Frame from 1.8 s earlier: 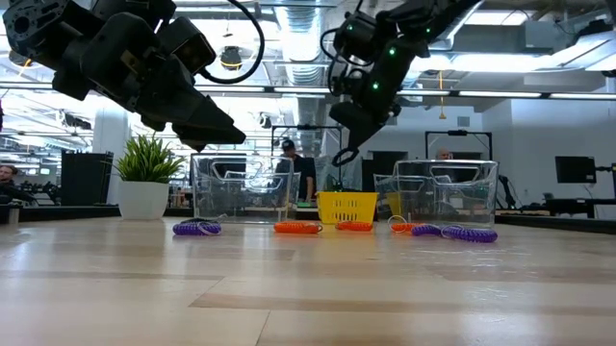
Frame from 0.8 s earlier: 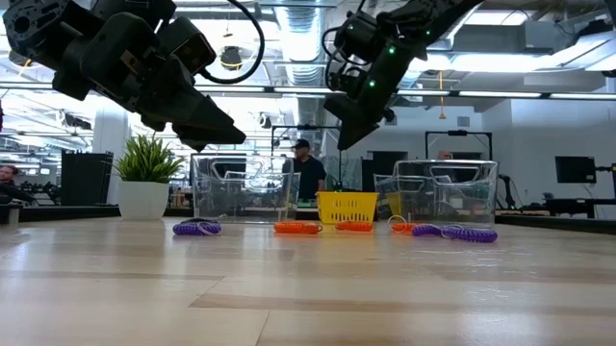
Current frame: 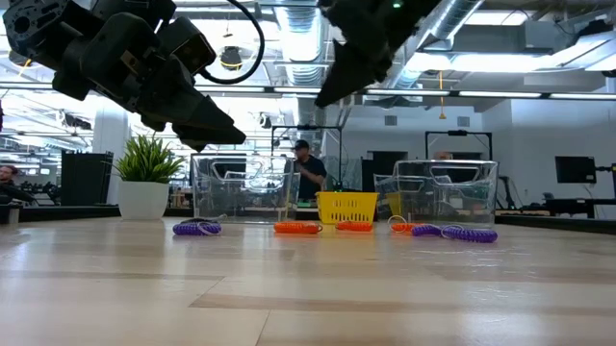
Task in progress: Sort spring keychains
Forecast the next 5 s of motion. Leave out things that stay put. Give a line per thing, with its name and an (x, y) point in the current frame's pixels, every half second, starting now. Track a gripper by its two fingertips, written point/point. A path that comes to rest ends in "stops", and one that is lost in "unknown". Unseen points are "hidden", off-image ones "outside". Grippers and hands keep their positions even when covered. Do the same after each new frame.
robot's left gripper: (242, 138)/(231, 125) (235, 163)/(228, 156) (200, 200)/(194, 195) (178, 185)/(169, 188) (186, 191)/(176, 199) (196, 192)/(191, 196) (192, 215)/(188, 220) (188, 229)/(181, 234) (181, 235)/(174, 240) (181, 235)/(178, 238) (189, 214)/(187, 216)
robot's right gripper: (318, 107)/(318, 107) (340, 137)/(340, 137) (346, 147)/(346, 147) stops

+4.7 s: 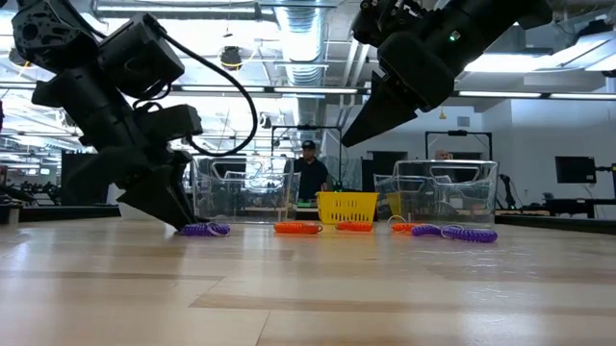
black spring keychain: (198, 220) (198, 205) (205, 159) (212, 143) (220, 127) (225, 119) (226, 119) (226, 119) (225, 121) (225, 127) (237, 132)
robot's left gripper: (184, 233)/(181, 236) (194, 193)/(192, 194) (198, 143)/(195, 143) (212, 109)/(209, 107) (214, 98)/(211, 96) (216, 103)/(213, 101) (217, 101)/(213, 99) (217, 101)/(213, 99) (217, 101)/(213, 99) (221, 100)/(212, 94) (223, 100)/(211, 91)
robot's right gripper: (344, 145)/(344, 145) (344, 145)/(344, 145) (322, 124)/(322, 124) (317, 118)/(317, 118) (299, 129)/(301, 130) (260, 153)/(265, 155) (251, 143)/(257, 145) stops

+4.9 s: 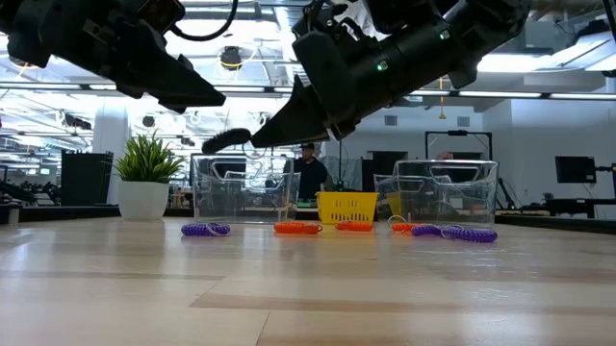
black spring keychain: (227, 140) (275, 99) (297, 123) (319, 147) (328, 157) (333, 169) (329, 177) (328, 179) (340, 185) hidden hidden
robot's right gripper: (254, 143)/(254, 143) (297, 102)/(298, 102) (336, 140)/(336, 140) (343, 150)/(343, 150) (344, 153)/(344, 153) (345, 157)/(345, 157) (341, 175)/(341, 175) (342, 174)/(342, 174) (352, 180)/(352, 180) stops

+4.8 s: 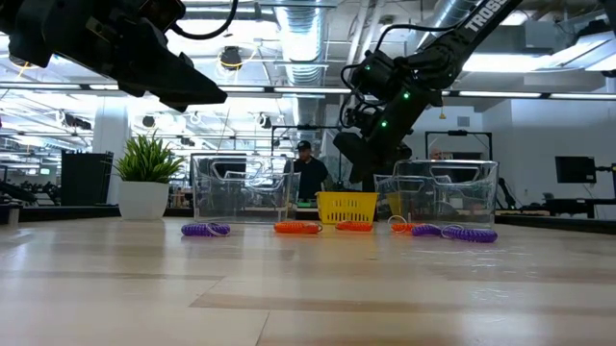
robot's left gripper: (224, 97)/(214, 89) (224, 97)/(214, 89) (224, 97)/(214, 89) (224, 97)/(214, 89) (224, 97)/(214, 89) (201, 141)/(189, 136) (182, 179)/(171, 178) (201, 196)/(191, 197) (203, 223)/(192, 223) (204, 223)/(193, 223) (208, 247)/(199, 248)
robot's right gripper: (351, 181)/(355, 181) (340, 168)/(344, 168) (335, 126)/(338, 128) (392, 164)/(391, 164) (369, 155)/(368, 155) (367, 156)/(366, 156) (366, 155)/(365, 156) (364, 154)/(364, 154) (364, 154)/(364, 154) (364, 154)/(364, 154) (360, 150)/(360, 151)

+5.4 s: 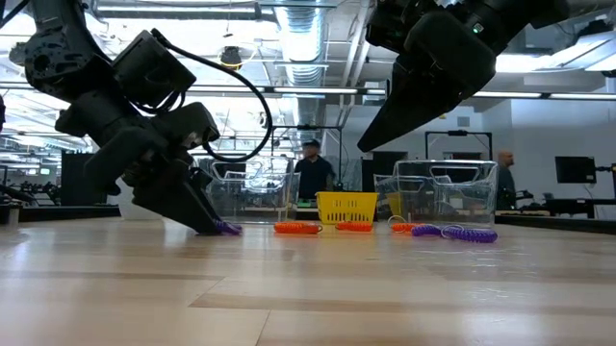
purple spring keychain: (218, 228) (218, 227) (195, 213) (221, 151) (241, 114) (242, 109) (247, 105) (263, 111) (279, 121) (278, 124) (278, 127)
robot's left gripper: (208, 247)/(201, 248) (205, 248)/(202, 248) (200, 209)/(196, 208) (221, 128)/(216, 125) (247, 101)/(244, 97) (247, 95)/(244, 91) (249, 88)/(246, 84) (270, 97)/(267, 93) (282, 113)/(279, 109) (281, 115)/(279, 112) (280, 121)/(278, 118)
robot's right gripper: (360, 150)/(360, 151) (360, 150)/(360, 151) (360, 150)/(360, 151) (332, 118)/(333, 120) (311, 87)/(312, 91) (284, 97)/(286, 99) (279, 94)/(281, 97) (279, 96)/(281, 99) (279, 96)/(281, 98) (283, 103)/(283, 103) (283, 103)/(283, 103)

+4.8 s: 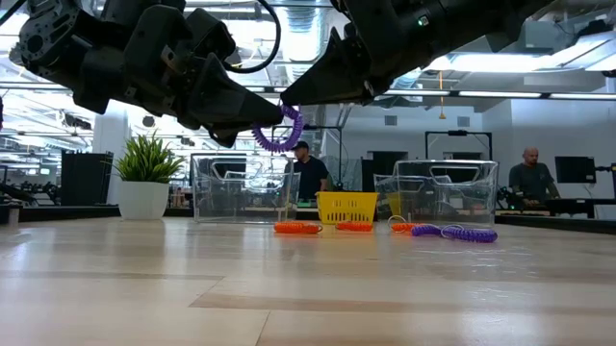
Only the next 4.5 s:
purple spring keychain: (277, 128) (280, 125) (282, 122) (284, 120) (284, 120) (282, 123) (278, 130) (286, 134) (322, 125) (357, 117)
robot's left gripper: (281, 115)/(279, 111) (279, 133)/(276, 128) (282, 137)/(278, 129) (281, 141)/(283, 135) (281, 141)/(283, 135) (281, 142)/(283, 135) (275, 131)/(260, 122) (277, 134)/(264, 126) stops
robot's right gripper: (283, 103)/(283, 103) (283, 103)/(283, 103) (283, 102)/(283, 102) (285, 106)/(285, 106) (285, 105)/(285, 106) (285, 106)/(285, 106) (286, 107)/(286, 107) (287, 102)/(287, 102) (344, 63)/(344, 63) (352, 67)/(352, 67)

